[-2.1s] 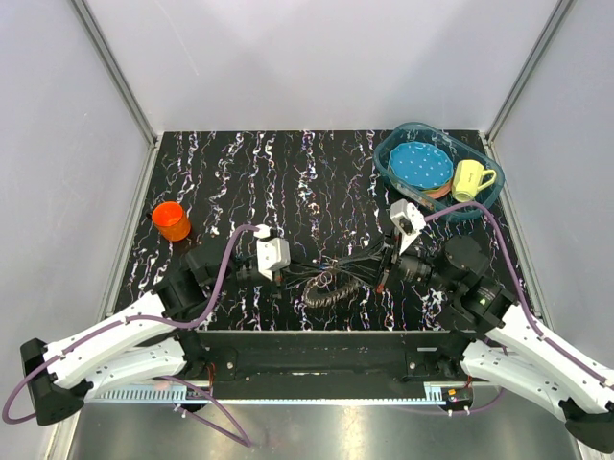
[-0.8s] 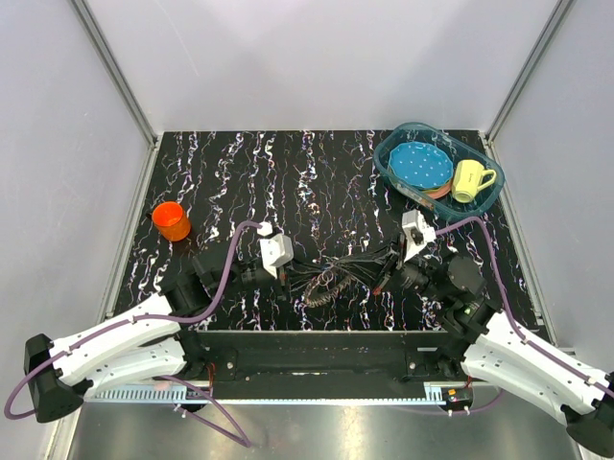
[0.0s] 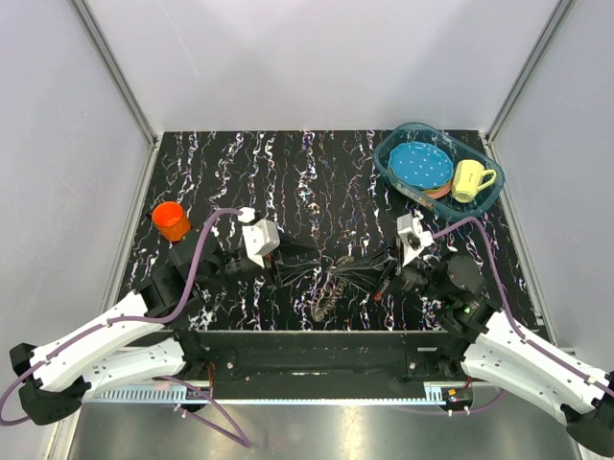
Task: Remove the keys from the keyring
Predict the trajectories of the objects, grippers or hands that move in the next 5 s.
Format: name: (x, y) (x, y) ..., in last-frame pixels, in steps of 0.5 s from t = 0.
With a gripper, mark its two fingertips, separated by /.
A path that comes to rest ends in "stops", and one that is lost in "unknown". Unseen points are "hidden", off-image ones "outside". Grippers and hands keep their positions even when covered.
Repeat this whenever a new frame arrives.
large metal keyring disc with small rings: (332, 288) (336, 292) (338, 292) (338, 297) (329, 305) (317, 315) (317, 319) stops
small key with blue head: hidden hidden hidden hidden (316, 303) (308, 310) (311, 315) stops
left gripper: (319, 265)/(318, 249) (329, 280)/(329, 263) (333, 280)/(334, 268) (335, 281)/(336, 275) (327, 287)/(328, 283) (315, 296)/(316, 293) (313, 303)/(315, 299) stops
right gripper: (333, 272)/(333, 268) (339, 276)/(339, 272) (339, 277)/(339, 274) (339, 277)/(339, 274) (339, 277)/(343, 265) (330, 292)/(334, 278) (321, 300)/(323, 291) (319, 300)/(319, 293) stops

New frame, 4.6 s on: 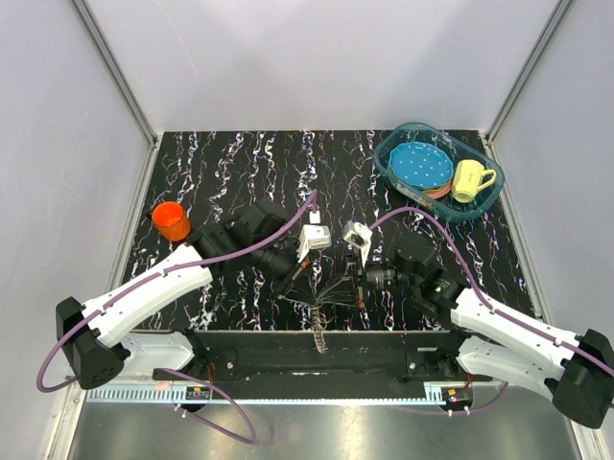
large metal keyring disc with small rings: (318, 321) (318, 321) (319, 320) (327, 311) (329, 301) (332, 293) stops
small key with blue head: (313, 316) (313, 317) (314, 317) (321, 306) (322, 294) (327, 283) stops
left gripper: (314, 305)/(316, 301) (314, 306)/(316, 302) (316, 306)/(318, 302) (315, 300)/(318, 294) (305, 294)/(309, 285) (312, 278)/(306, 254) (319, 277)/(319, 253) (322, 284)/(325, 261) (325, 285)/(328, 263) stops
right gripper: (318, 301)/(318, 297) (319, 303)/(319, 298) (319, 303)/(319, 299) (327, 296)/(327, 293) (330, 287)/(330, 283) (336, 276)/(336, 272) stops

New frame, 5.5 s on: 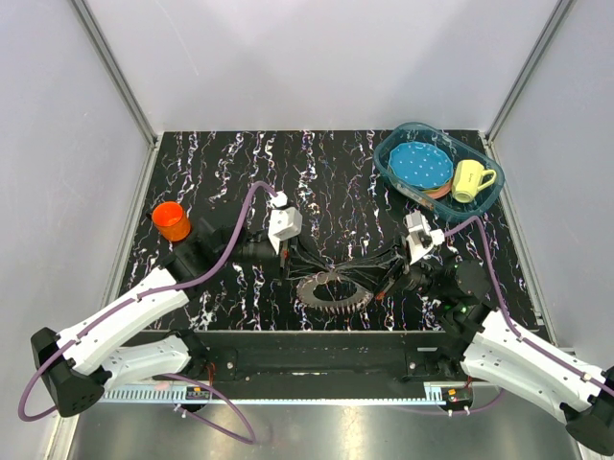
large metal keyring disc with small rings: (335, 290) (333, 285) (336, 280) (340, 274) (355, 266) (386, 256) stops
small key with blue head: (332, 277) (331, 274) (326, 262) (316, 251) (300, 246) (284, 246) (278, 246) (277, 247) hidden (271, 223) (274, 219)
left gripper: (330, 271)/(331, 267) (329, 267)/(330, 264) (325, 259)/(326, 255) (317, 250)/(318, 247) (303, 245)/(304, 241) (285, 247)/(286, 243) (279, 247)/(280, 243) (278, 247)/(279, 243) (255, 217)/(261, 216) (266, 220)/(271, 192) (256, 239)/(277, 215)
right gripper: (335, 270)/(335, 266) (337, 264)/(337, 260) (340, 260)/(340, 256) (346, 256)/(346, 252) (362, 254)/(363, 248) (391, 256)/(393, 245) (391, 258)/(394, 248) (384, 225)/(386, 196) (395, 265)/(381, 240) (394, 273)/(378, 254) (406, 265)/(388, 240)

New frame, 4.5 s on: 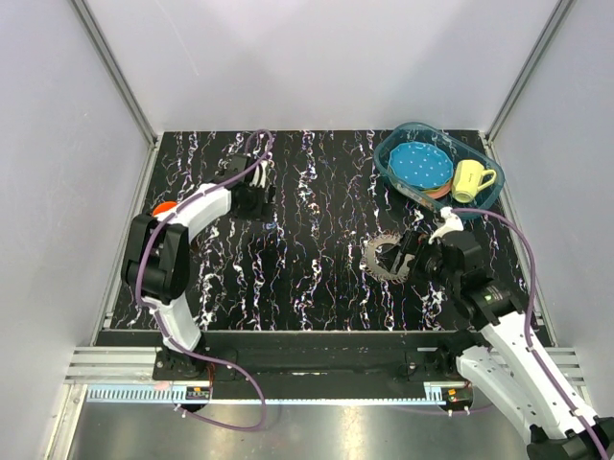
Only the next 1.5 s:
left gripper: (268, 220)/(272, 190) (254, 241)/(277, 217) (269, 247)/(250, 221) (270, 248)/(249, 223)
right gripper: (394, 273)/(378, 255) (407, 265)/(388, 239) (417, 269)/(397, 235) (417, 269)/(397, 235)

